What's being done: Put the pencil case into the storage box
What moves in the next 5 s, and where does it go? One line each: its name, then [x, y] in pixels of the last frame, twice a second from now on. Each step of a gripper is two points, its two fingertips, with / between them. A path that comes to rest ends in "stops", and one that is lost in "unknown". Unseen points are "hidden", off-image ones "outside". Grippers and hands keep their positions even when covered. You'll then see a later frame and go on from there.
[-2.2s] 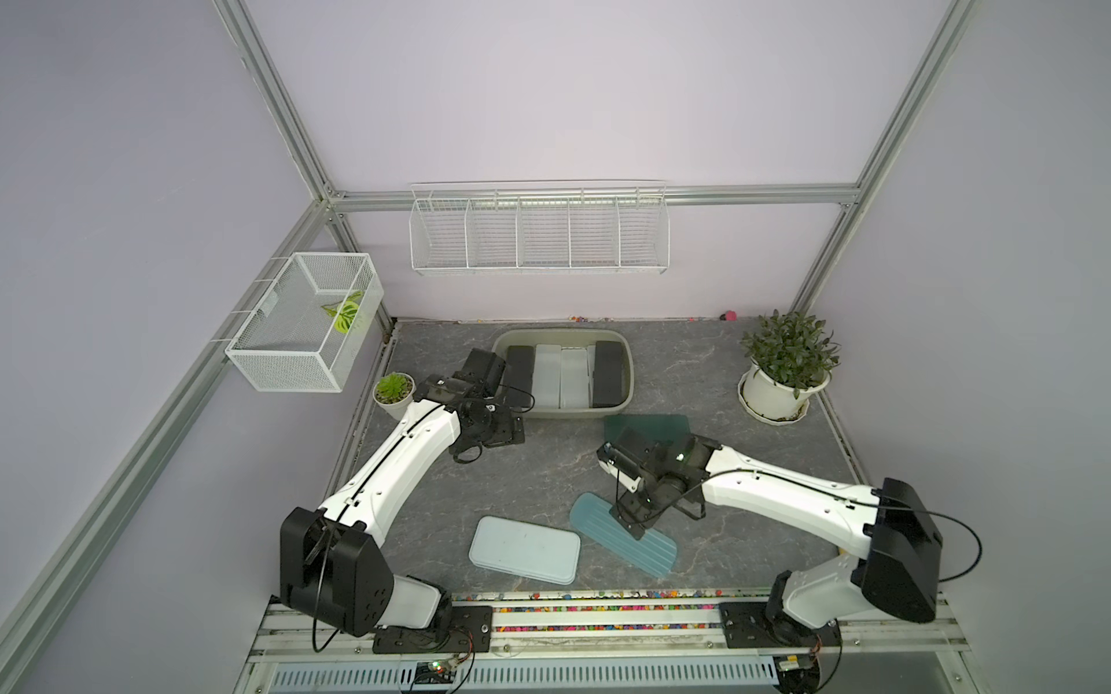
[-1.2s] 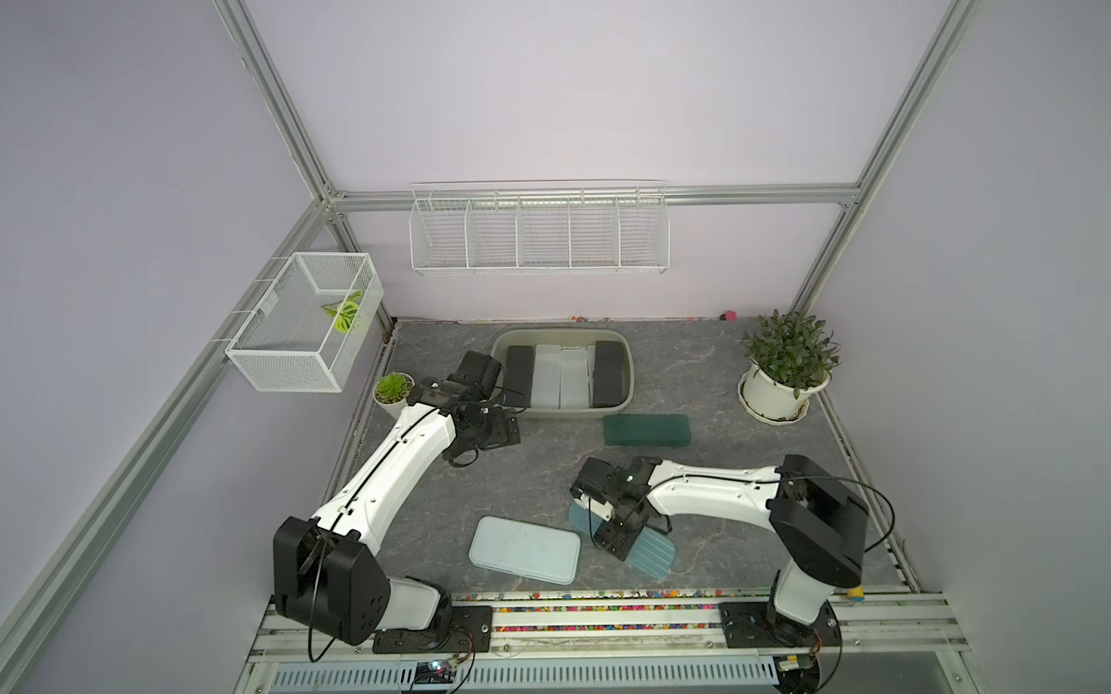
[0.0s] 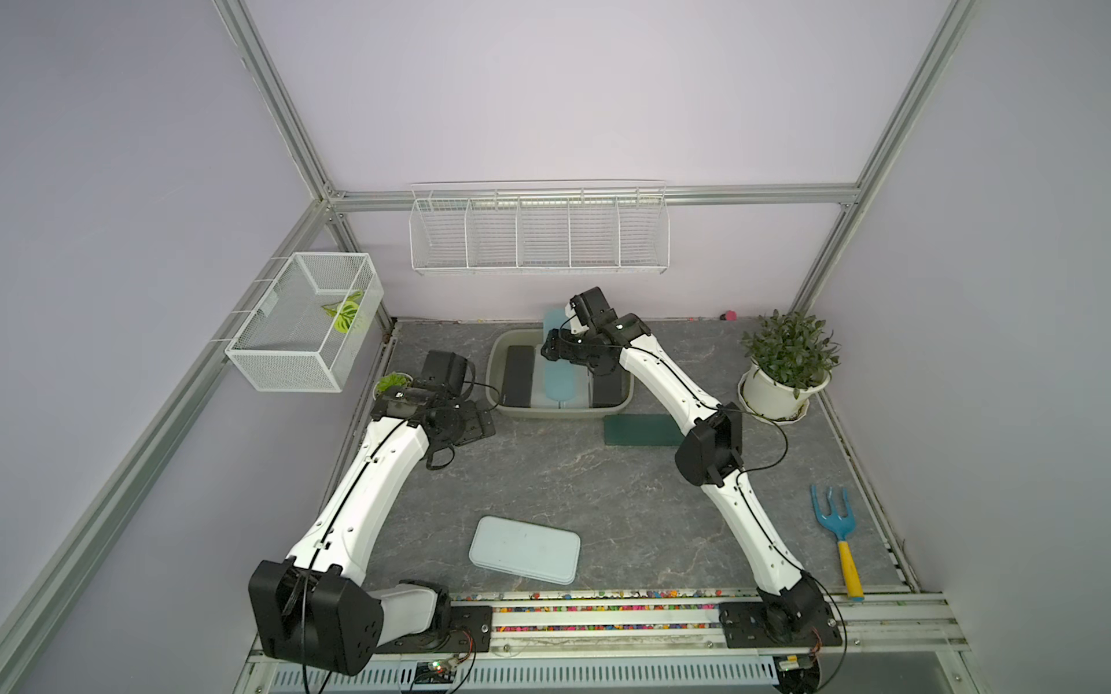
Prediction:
ribbed teal-blue pencil case: [557, 356] [562, 364] [573, 371] stops
pale blue pencil case: [524, 550] [524, 550] [524, 550] [524, 550] [524, 550] [524, 550] [524, 550] [525, 547] [535, 543] [544, 538] [548, 532]
robot's left gripper: [439, 443]/[484, 427] [438, 445]/[484, 429] [438, 445]/[484, 430] [441, 451]/[485, 434] [487, 547]/[523, 524] [506, 585]/[547, 552] [489, 574]/[523, 536] [479, 547]/[506, 509] [508, 516]/[537, 484] [514, 538]/[536, 509] [524, 538]/[543, 508]
robot's right gripper: [544, 351]/[571, 356] [548, 361]/[575, 367] [557, 364]/[589, 369] [556, 353]/[589, 353] [574, 447]/[599, 440] [575, 478]/[600, 467] [567, 492]/[592, 478] [552, 519]/[577, 507] [542, 528]/[568, 521] [548, 526]/[571, 526] [549, 525]/[562, 529]

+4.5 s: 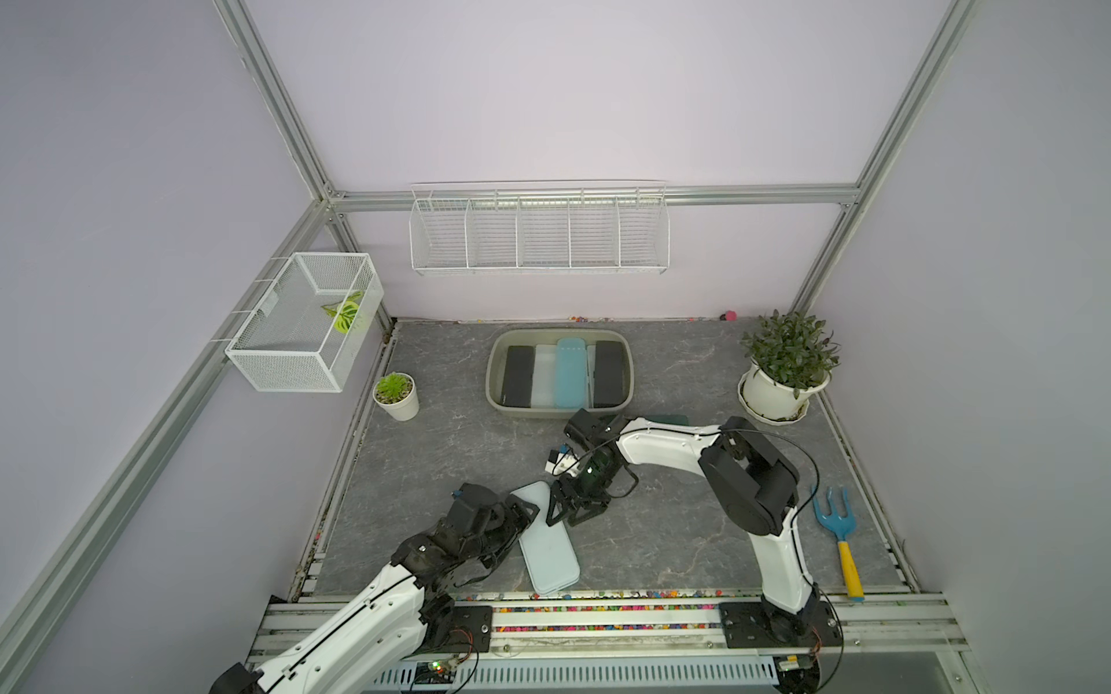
pale blue pencil case: [545, 538] [548, 531] [562, 502] [552, 421] [527, 363] [526, 359] [529, 363] stops
robot's left gripper: [515, 540]/[537, 510] [525, 538]/[543, 508] [512, 545]/[531, 511] [483, 492]/[510, 454] [464, 466]/[490, 430] [462, 465]/[488, 430] [459, 460]/[486, 426] [461, 430]/[486, 397] [484, 384]/[493, 373] [502, 361]/[519, 345] [506, 363]/[526, 348]
robot's right gripper: [549, 526]/[570, 526] [548, 525]/[561, 529] [560, 500]/[569, 502] [545, 374]/[554, 376] [528, 358]/[536, 363] [529, 354]/[536, 359] [534, 352]/[551, 363] [544, 353]/[565, 365] [576, 353]/[592, 360] [618, 379]/[634, 386] [643, 388]/[660, 396]

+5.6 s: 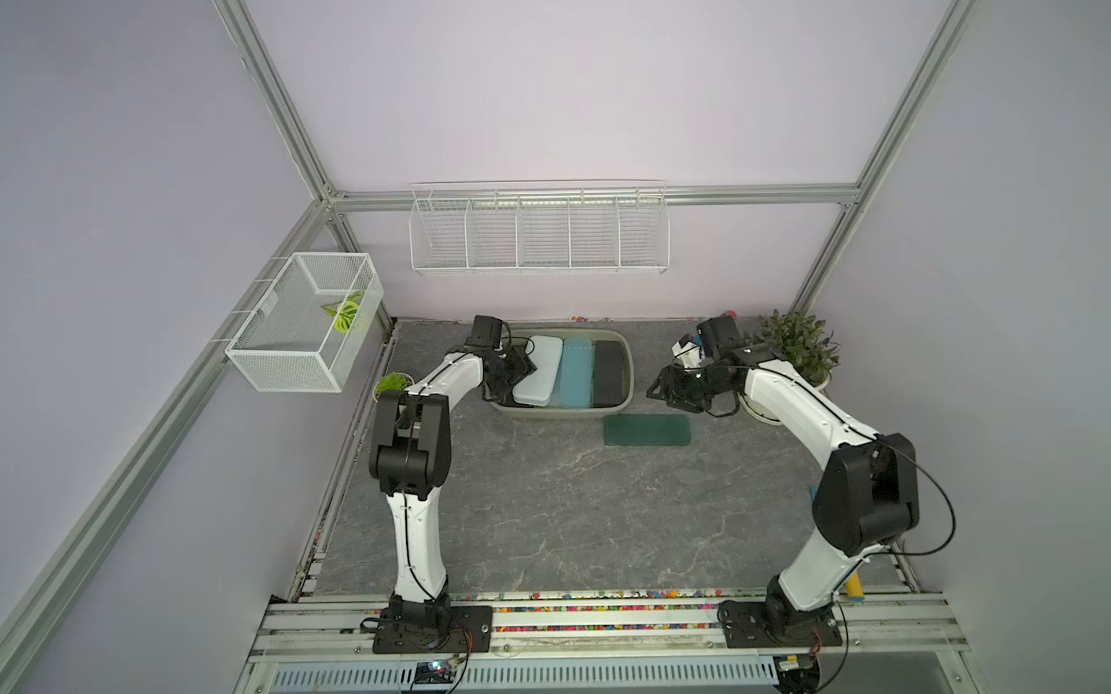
dark green pencil case: [646, 430] [646, 430] [646, 430] [638, 450] [605, 502] [597, 508] [597, 508] [595, 507] [563, 463] [509, 371] [506, 358]
robot's left gripper: [516, 384]/[536, 368] [530, 375]/[551, 359] [529, 373]/[550, 356] [502, 349]/[525, 330] [488, 400]/[514, 380] [538, 486]/[577, 472] [577, 501]/[621, 495] [579, 512]/[616, 508] [549, 465]/[581, 463] [494, 363]/[524, 360] [489, 347]/[517, 349]
robot's right gripper: [647, 395]/[666, 403] [650, 400]/[671, 407] [652, 398]/[672, 404] [652, 431]/[671, 436] [611, 489]/[632, 489] [627, 463]/[653, 466] [686, 451]/[725, 463] [689, 458]/[729, 469] [692, 456]/[730, 468] [685, 445]/[721, 460] [676, 439]/[711, 454]

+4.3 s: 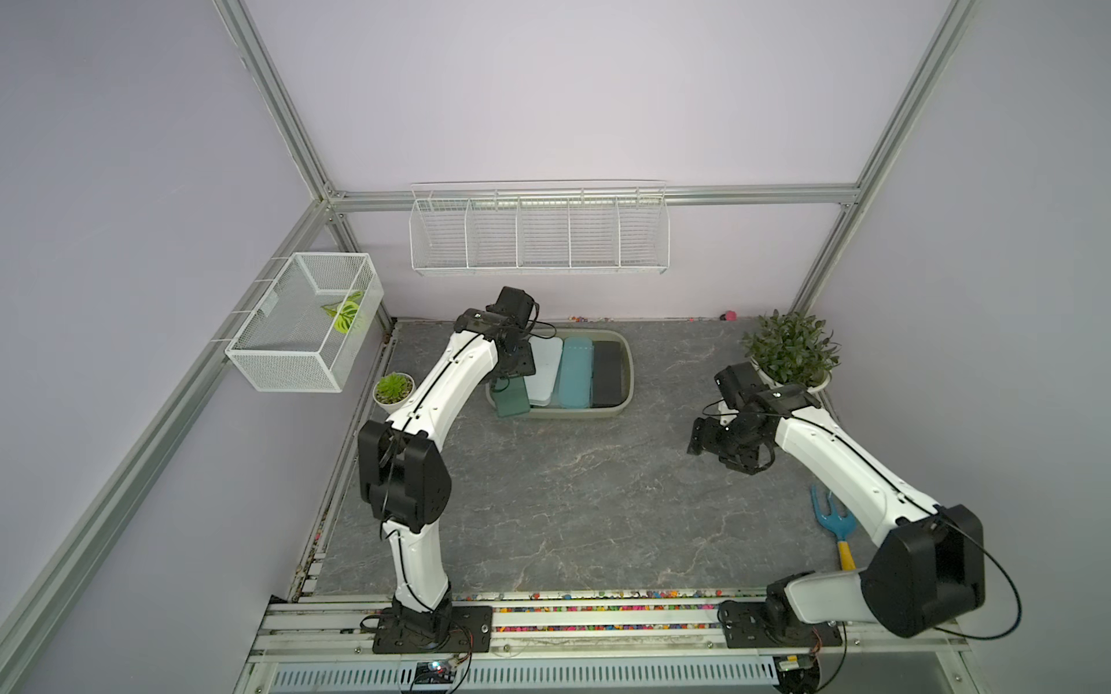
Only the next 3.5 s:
dark green pencil case: [509, 378] [509, 356] [500, 363] [510, 368] stops
robot's left gripper: [492, 375]/[523, 369] [494, 347]/[522, 348] [484, 354]/[512, 357] [501, 359]/[528, 363] [496, 360]/[530, 363] [479, 344]/[520, 345] [407, 406]/[453, 392] [409, 421]/[451, 409]
robot's right gripper: [689, 451]/[726, 465] [678, 439]/[713, 454] [671, 435]/[705, 450] [665, 438]/[698, 452] [663, 439]/[696, 453] [682, 410]/[719, 418] [727, 422]/[773, 426] [725, 409]/[769, 413]

